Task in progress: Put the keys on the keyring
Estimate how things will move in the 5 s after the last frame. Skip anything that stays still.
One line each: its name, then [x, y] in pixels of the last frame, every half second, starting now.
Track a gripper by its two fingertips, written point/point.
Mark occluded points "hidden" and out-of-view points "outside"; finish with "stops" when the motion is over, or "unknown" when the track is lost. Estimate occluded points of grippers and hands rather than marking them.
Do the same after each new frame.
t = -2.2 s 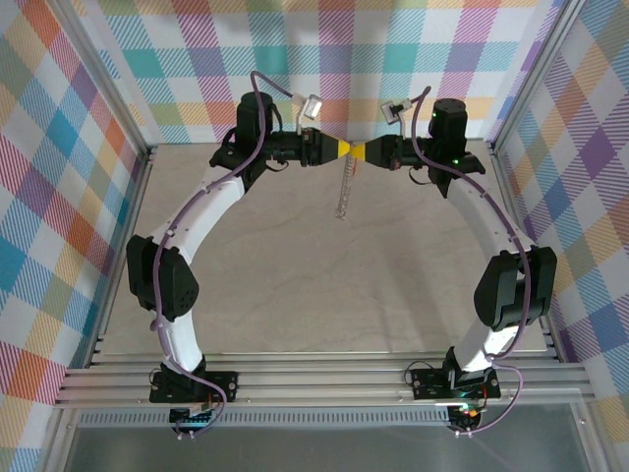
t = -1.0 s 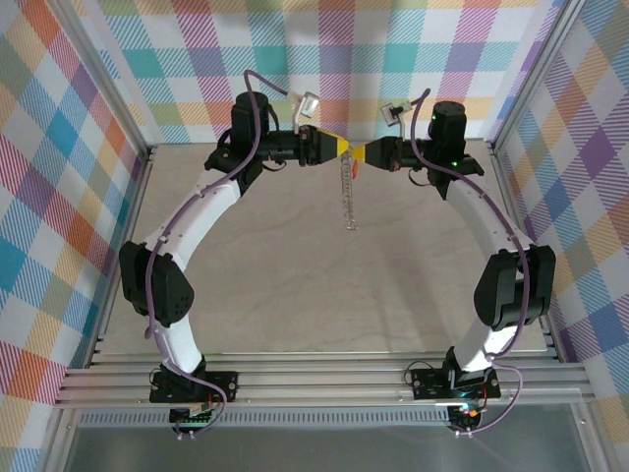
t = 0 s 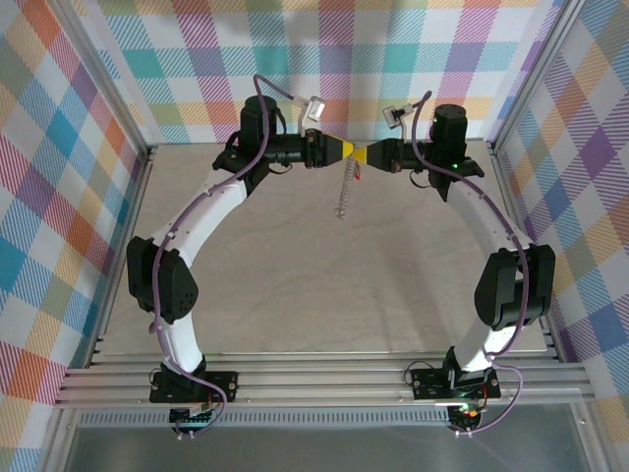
metal ring plate with keyrings: [347, 184] [345, 186] [346, 187] [354, 191] [352, 187] [350, 184] [349, 182] [350, 183] [347, 183] [342, 178] [338, 171]
key with red tag: [357, 168] [357, 168] [358, 169] [363, 172] [361, 168] [359, 164] [358, 161] [359, 161] [359, 161] [356, 161] [348, 156]
robot's left gripper: [348, 146]/[353, 149] [350, 147]/[354, 150] [354, 151]/[354, 151] [357, 156]/[357, 156] [353, 147]/[353, 147] [353, 144]/[353, 144] [354, 145]/[354, 145] [354, 144]/[354, 145] [352, 143]/[352, 143] [350, 142]/[350, 142] [340, 138]/[340, 138]
robot's right gripper: [356, 155]/[356, 155] [356, 154]/[356, 154] [357, 154]/[357, 154] [360, 163]/[362, 163] [374, 166]/[379, 167] [366, 169]/[374, 169] [352, 169]/[362, 167] [354, 169]/[355, 169] [341, 180]/[342, 180] [337, 188]/[344, 185] [368, 171]/[376, 169]

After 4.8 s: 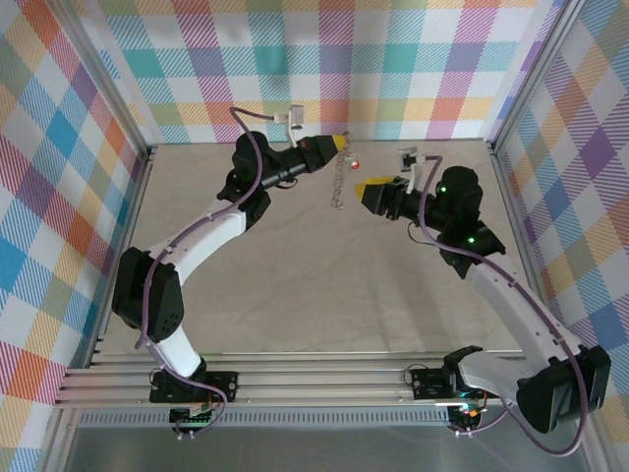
metal ring plate with keyrings: [341, 171] [334, 170] [341, 171] [347, 171] [347, 174] [347, 173] [349, 172] [356, 170] [354, 182] stops
key with red tag: [353, 160] [342, 149] [347, 152] [352, 154] [353, 154] [352, 155] [356, 156] [366, 158] [365, 163] stops
robot's left gripper: [344, 140]/[344, 140] [336, 131]/[336, 131] [339, 131]/[339, 131] [344, 135]/[344, 135] [345, 135]/[345, 135] [345, 134]/[345, 134] [346, 134]/[346, 134] [330, 119]/[338, 121] [342, 130]/[346, 132] [350, 141]/[353, 143] [355, 142]/[357, 144]
robot's right gripper: [358, 186]/[366, 182] [363, 143]/[368, 144] [355, 131]/[357, 132] [352, 130]/[353, 131] [351, 132]/[351, 133] [350, 138]/[350, 138] [351, 138]/[351, 138] [364, 140]/[364, 140] [362, 148]/[362, 148] stops

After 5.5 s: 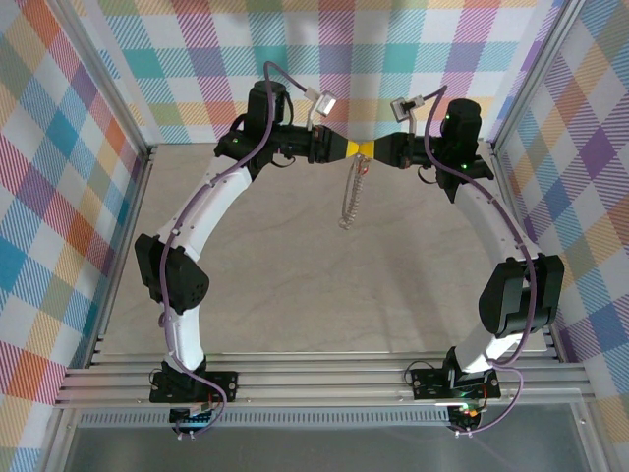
metal ring plate with keyrings: [353, 188] [355, 183] [357, 178] [357, 174] [357, 174] [359, 177] [363, 172] [368, 172] [363, 176] stops
key with red tag: [364, 166] [363, 162] [363, 157] [364, 154] [365, 159] [366, 169] [369, 163] stops
robot's left gripper: [357, 148]/[358, 149] [362, 151]/[362, 151] [361, 138]/[361, 138] [362, 134]/[362, 134] [364, 136]/[364, 136] [370, 139]/[370, 139] [370, 137]/[370, 137] [365, 136]/[365, 136] stops
robot's right gripper: [361, 149]/[361, 149] [365, 152]/[365, 152] [372, 160]/[374, 160] [371, 159]/[374, 159] [361, 158]/[362, 157] [362, 167]/[362, 167] [357, 175]/[360, 172] [381, 174]/[385, 170] [380, 141]/[382, 140] [374, 138]/[375, 138] [368, 139]/[368, 139]

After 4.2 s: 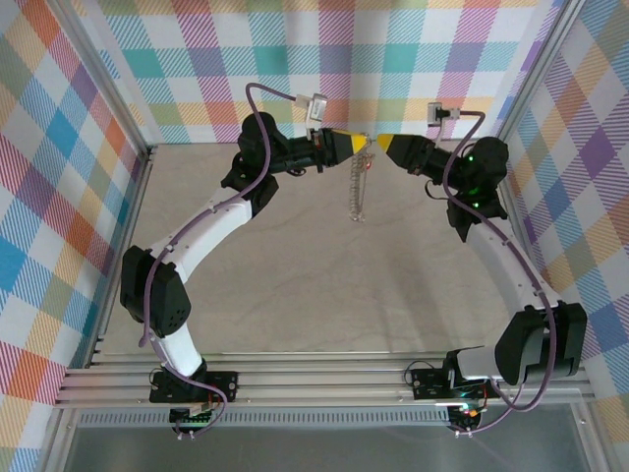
metal ring plate with keyrings: [360, 178] [359, 176] [358, 173] [362, 175] [359, 183] [359, 194] [364, 187] [369, 180] [374, 173] [371, 173] [369, 172]
key with red tag: [368, 161] [368, 163] [369, 164] [371, 166] [366, 172] [365, 169] [368, 165] [371, 161] [374, 157] [376, 152] [378, 151]
robot's left gripper: [365, 140]/[365, 140] [365, 139]/[365, 139] [365, 138]/[365, 138] [351, 124]/[356, 133] [355, 140]/[356, 145] [360, 147]/[361, 151] [363, 153]/[364, 155] [366, 152]/[366, 152] [370, 145]/[370, 145] [369, 131]/[369, 131] [369, 131]/[369, 132]
robot's right gripper: [379, 137]/[381, 137] [372, 139]/[372, 139] [368, 138]/[368, 138] [373, 142]/[373, 142] [367, 153]/[367, 153] [367, 154]/[367, 154] [368, 152]/[368, 152] [368, 148]/[368, 146] [396, 148]/[400, 148] [376, 165]/[384, 164] [365, 166]/[375, 161]

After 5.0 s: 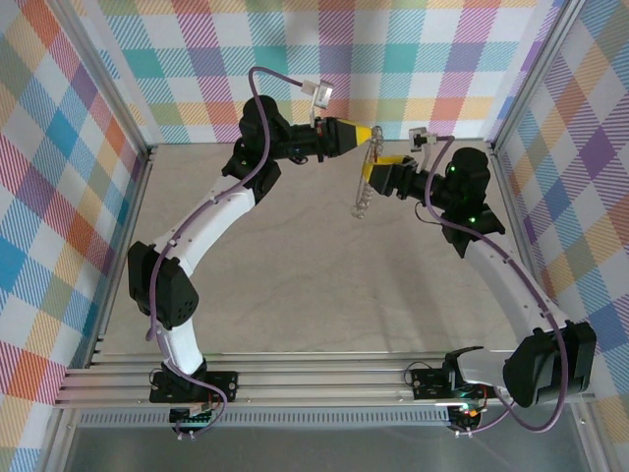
metal ring plate with keyrings: [369, 172] [365, 171] [365, 171] [365, 169] [357, 170] [371, 167] [371, 170] [368, 170] [364, 170] [362, 176] [360, 182]
key with red tag: [378, 151] [377, 149] [373, 147] [373, 147] [377, 147] [377, 156] [375, 151] [373, 154] [371, 156] [368, 162] [366, 167]
robot's left gripper: [369, 131]/[369, 132] [369, 132]/[369, 132] [370, 131]/[370, 131] [369, 131]/[369, 131] [369, 132]/[369, 132] [369, 132]/[369, 132] [369, 132]/[369, 132] [369, 133]/[369, 133] [369, 132]/[369, 132] [369, 132]/[369, 132] [354, 128]/[360, 134]
robot's right gripper: [365, 166]/[375, 161] [368, 155]/[380, 149] [363, 156]/[370, 153] [363, 157]/[363, 157] [356, 166]/[356, 166] [359, 187]/[364, 182] [388, 155]/[392, 154] [384, 132]/[387, 132] [375, 130]/[377, 131] [374, 130]/[374, 130] [371, 132]/[371, 132]

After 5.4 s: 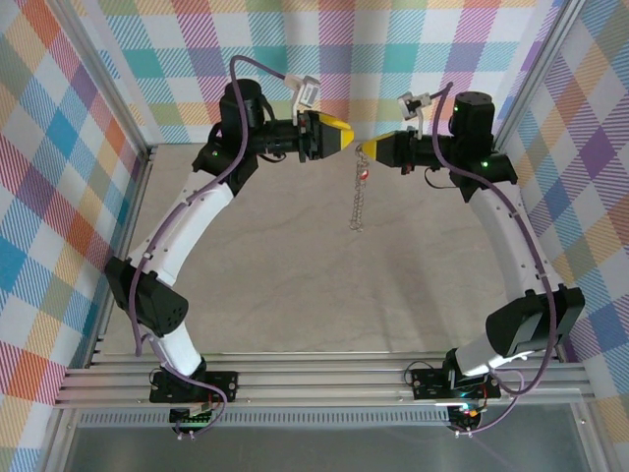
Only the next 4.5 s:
metal ring plate with keyrings: [359, 187] [361, 190] [365, 190] [371, 191] [372, 187] [356, 188] [356, 179] [363, 186] stops
robot's left gripper: [349, 129]/[353, 135] [355, 146]/[357, 150] [360, 150]/[362, 154] [361, 151]/[362, 153] [353, 148]/[358, 155] [352, 139]/[355, 142] [354, 144]/[357, 147] [361, 151]/[364, 153] [365, 151]/[366, 152] [368, 150]/[368, 150]

